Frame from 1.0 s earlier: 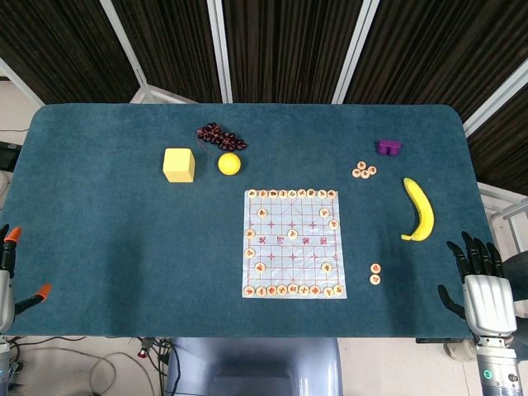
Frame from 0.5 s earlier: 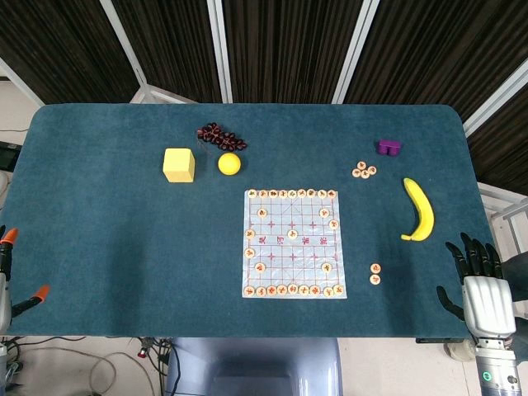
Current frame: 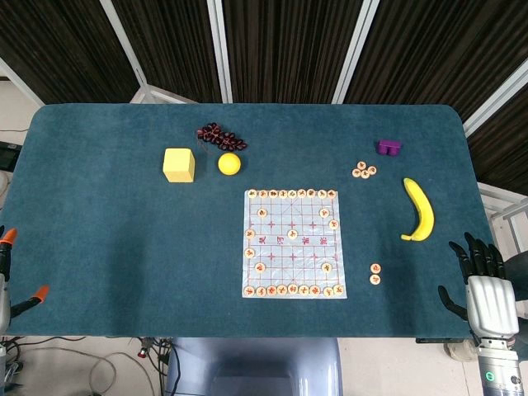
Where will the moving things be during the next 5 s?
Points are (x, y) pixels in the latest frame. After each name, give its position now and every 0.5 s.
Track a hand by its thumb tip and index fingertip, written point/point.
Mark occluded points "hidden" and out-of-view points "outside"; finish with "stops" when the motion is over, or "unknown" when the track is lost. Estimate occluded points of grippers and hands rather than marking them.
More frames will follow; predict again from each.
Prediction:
right robot hand with black fingers: (441, 286)/(450, 243) (431, 286)/(436, 247) (388, 265)/(383, 232) (344, 249)/(337, 220) (311, 242)/(305, 216) (300, 242)/(295, 219) (299, 242)/(295, 222) (297, 244)/(294, 226) (294, 244)/(293, 228) (292, 243)/(291, 230) (292, 239)/(291, 226)

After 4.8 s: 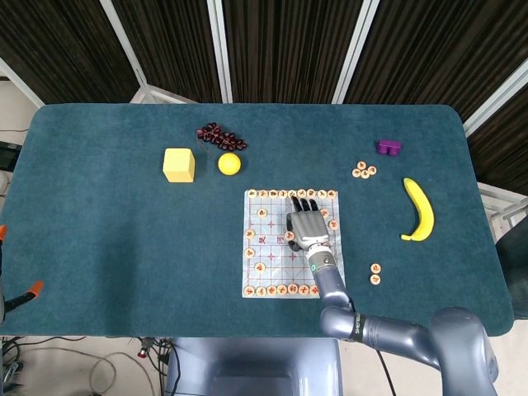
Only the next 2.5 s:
round wooden Chinese chess piece: (290, 236) (295, 226) stops
right robot hand with black fingers: (290, 243)/(289, 230) (295, 233)/(294, 219) (296, 231)/(294, 217) (296, 230)/(294, 215) (296, 227)/(294, 205) (341, 234)/(338, 203)

